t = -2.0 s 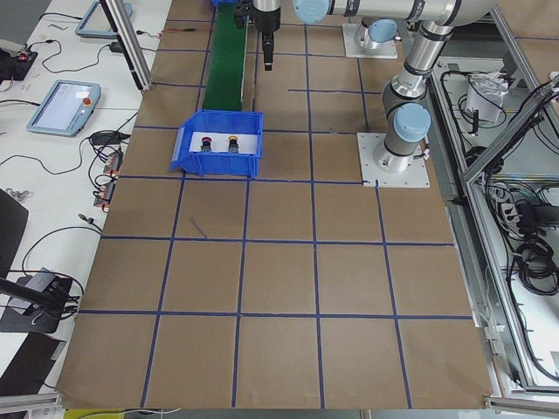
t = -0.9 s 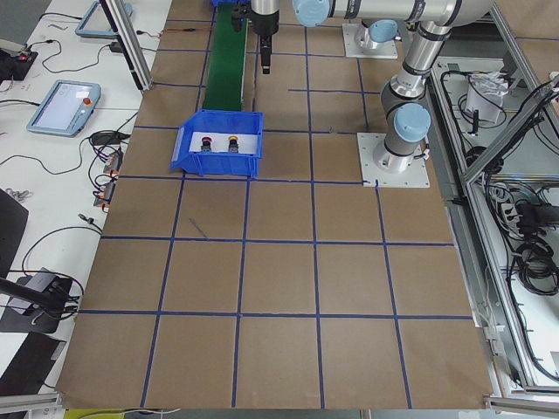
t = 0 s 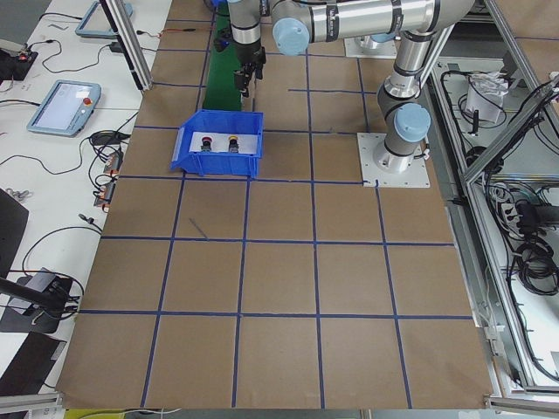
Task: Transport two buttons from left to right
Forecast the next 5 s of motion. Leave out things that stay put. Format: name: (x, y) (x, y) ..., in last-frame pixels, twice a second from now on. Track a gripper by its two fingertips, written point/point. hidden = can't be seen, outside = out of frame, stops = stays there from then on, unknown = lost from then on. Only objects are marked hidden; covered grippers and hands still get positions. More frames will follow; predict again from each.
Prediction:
yellow push button: (233, 144) (233, 144) (233, 144) (233, 144) (232, 144) (229, 145) (227, 144) (221, 121) (218, 105) (221, 101) (224, 97)
robot's left gripper: (246, 97)/(259, 81) (229, 117)/(250, 105) (218, 131)/(242, 127) (216, 142)/(239, 141) (221, 148)/(244, 148) (226, 153)/(244, 152) (221, 150)/(231, 150) (214, 130)/(224, 130) (216, 102)/(227, 101) stops

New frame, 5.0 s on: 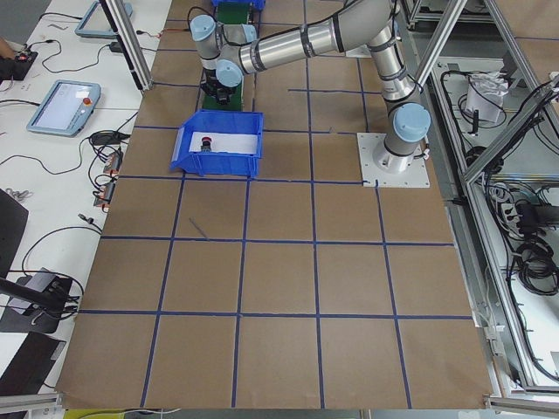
red push button: (206, 145) (206, 145) (206, 145) (206, 145) (206, 145) (206, 145) (207, 142) (211, 133) (215, 124) (219, 113) (224, 95)
robot's left gripper: (220, 101)/(229, 100) (216, 102)/(232, 100) (217, 91)/(240, 87) (207, 116)/(230, 114) (199, 140)/(222, 139) (196, 150)/(218, 149) (196, 153)/(218, 152) (200, 154)/(213, 154) (200, 142)/(211, 142) (214, 122)/(225, 122) (220, 103)/(231, 102)

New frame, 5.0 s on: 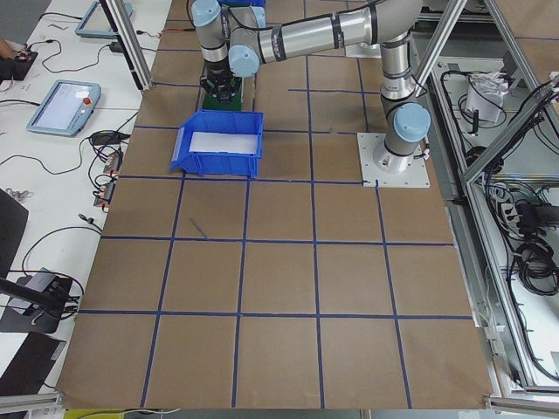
robot's left gripper: (220, 105)/(231, 104) (221, 92)/(231, 92) (218, 99)/(228, 98) (216, 106)/(226, 105) (216, 108)/(228, 107) (210, 98)/(233, 96) (233, 65)/(257, 62) (256, 61)/(279, 53) (266, 62)/(281, 48) (269, 62)/(277, 46) (271, 62)/(276, 45)

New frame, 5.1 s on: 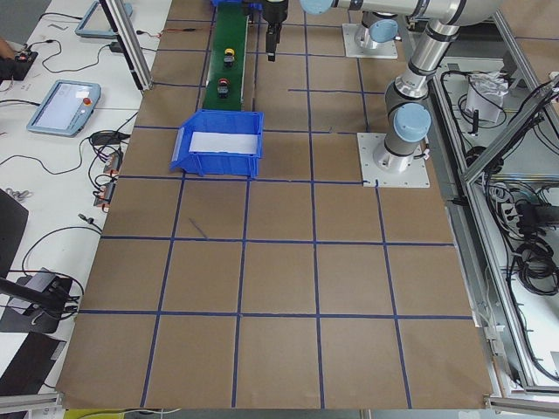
yellow push button: (229, 57) (229, 55) (230, 53) (230, 51) (230, 49) (230, 47) (230, 46) (231, 43) (231, 42) stops
red push button: (223, 86) (223, 84) (223, 83) (224, 81) (224, 79) (224, 77) (224, 74) (225, 72) (225, 70) stops
robot's right gripper: outside outside outside outside outside outside outside outside (253, 3)/outside (237, 12)/(251, 4) (228, 21)/(245, 14)

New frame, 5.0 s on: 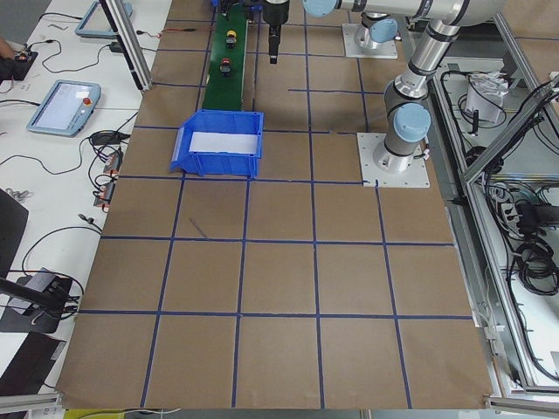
red push button: (225, 66) (225, 65) (225, 63) (226, 60) (226, 58) (226, 57) (227, 55) (227, 53) (227, 51) stops
robot's right gripper: (229, 20)/(246, 14) (223, 29)/(240, 25) (222, 36)/(240, 31) (223, 38)/(240, 34) (225, 40)/(238, 36) (225, 39)/(234, 37) (226, 37)/(233, 35) (226, 19)/(234, 16) outside outside outside

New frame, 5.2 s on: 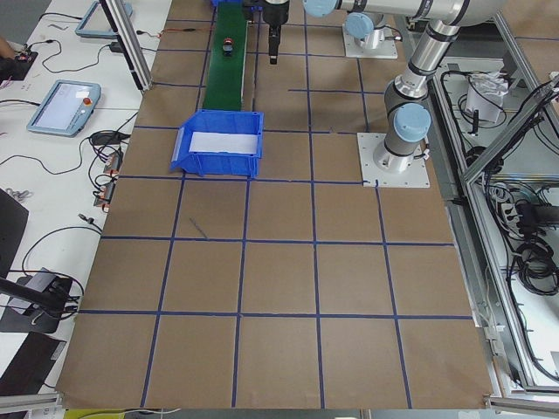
red push button: (227, 46) (227, 44) (228, 42) (228, 40) (228, 38) (228, 36) (229, 35) (229, 33) (229, 31) (228, 22) (228, 14)
robot's right gripper: outside outside outside outside outside (222, 15)/(238, 9) (220, 26)/(238, 22) (218, 32)/(236, 29) (221, 33)/(235, 30) (224, 32)/(232, 31) (223, 22)/(230, 21)

